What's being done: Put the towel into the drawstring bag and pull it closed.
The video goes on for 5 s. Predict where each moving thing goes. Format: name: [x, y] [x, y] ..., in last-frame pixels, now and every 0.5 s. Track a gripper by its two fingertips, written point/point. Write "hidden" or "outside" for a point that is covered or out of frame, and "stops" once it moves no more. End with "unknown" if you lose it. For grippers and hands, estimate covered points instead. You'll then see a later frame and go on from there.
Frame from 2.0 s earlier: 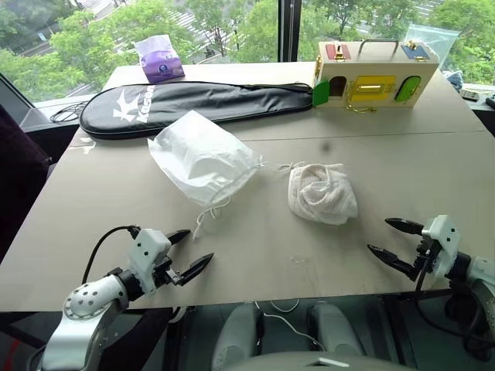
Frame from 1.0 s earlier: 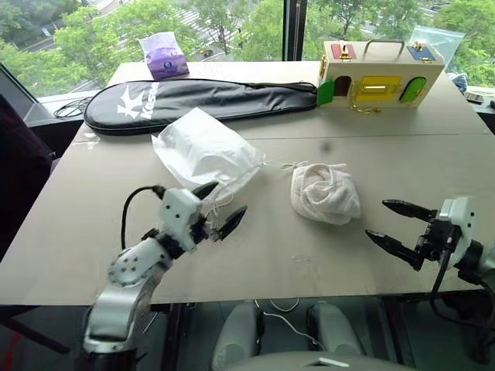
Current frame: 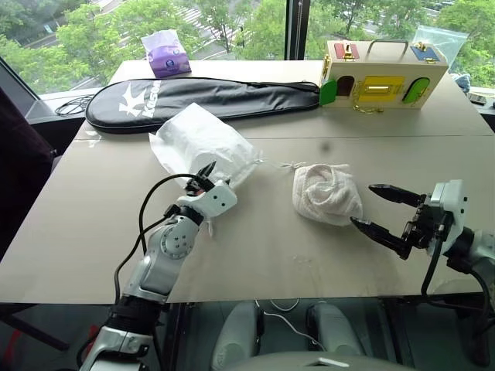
white drawstring bag: [203, 151] [193, 148] [201, 144] [212, 139] [222, 132] [225, 122] [228, 110] [244, 129] [251, 140] [257, 146] [261, 144]
rolled cream towel: [326, 195] [325, 194] [324, 192] [321, 198] [301, 189] [283, 170] [287, 154] [302, 144] [302, 151] [298, 162] [295, 166]
left gripper: [217, 161]/[230, 179] [211, 153]/[217, 158] [217, 151]/[220, 154] [228, 132]/[229, 134] [240, 118]/[240, 121] [258, 130]/[259, 133] [280, 146]/[279, 149] [295, 154]/[294, 158] [297, 154]/[296, 157] [302, 149]/[302, 152] [307, 158]/[307, 162]
right gripper: [368, 186]/[350, 217] [347, 181]/[326, 206] [328, 177]/[309, 193] [321, 188]/[311, 196] [302, 183]/[298, 187] [283, 164]/[279, 167] [288, 144]/[284, 148] [303, 137]/[300, 141] [298, 154]/[295, 158] [296, 161]/[293, 167] [306, 152]/[298, 166]

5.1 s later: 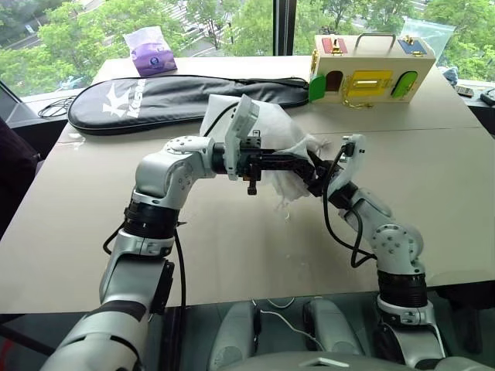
white drawstring bag: [261, 144] [285, 172] [283, 171] [266, 157] [254, 149] [269, 126] [286, 138] [307, 143] [315, 144] stops
rolled cream towel: [295, 167] [305, 188] [304, 185] [293, 165] [282, 160] [292, 136] [298, 150] [308, 156] [314, 158] stops
left gripper: [309, 160]/[308, 164] [311, 163]/[311, 165] [312, 166]/[312, 169] [306, 171]/[306, 173] [299, 171]/[298, 175] [307, 174]/[307, 177] [314, 157]/[314, 160] [314, 130]/[314, 132] [321, 129]/[321, 131] [321, 128]/[323, 134] [272, 149]/[278, 159]
right gripper: [308, 150]/[299, 165] [329, 174]/[307, 192] [322, 194]/[299, 214] [312, 179]/[307, 185] [297, 170]/[289, 182] [311, 152]/[302, 163] [316, 156]/[306, 165] [321, 177]/[301, 193] [351, 173]/[329, 183] [342, 186]/[339, 189] [345, 185]/[342, 188]

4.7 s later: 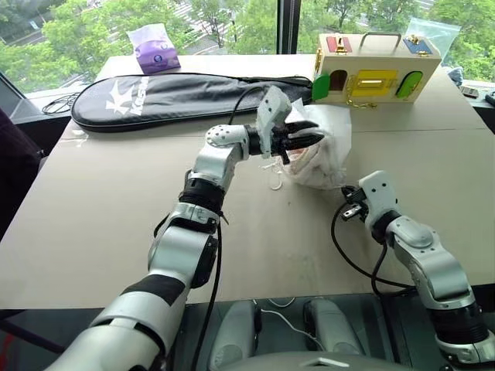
white drawstring bag: [316, 145] [316, 145] [316, 145] [316, 145] [320, 123] [332, 78] [341, 77] [335, 95] [329, 109] [355, 145] [376, 174]
rolled cream towel: [316, 160] [316, 161] [317, 161] [317, 161] [323, 134] [336, 72] [341, 79] [331, 108] [329, 112] [351, 148] [370, 177]
left gripper: [319, 125]/[325, 136] [241, 165]/[247, 175] [251, 167]/[256, 174] [262, 170]/[264, 174] [244, 132]/[246, 135] [212, 50]/[215, 51] [203, 0]/[206, 0] [182, 13]/[185, 14] [159, 63]/[163, 67] [197, 111]/[211, 125] [228, 150]/[249, 172]
right gripper: [345, 185]/[341, 188] [345, 185]/[342, 188] [351, 185]/[348, 187] [357, 184]/[353, 186] [375, 176]/[372, 178] outside outside outside [484, 100]/[480, 104] [451, 145]/[438, 156] [425, 182]/[405, 197]

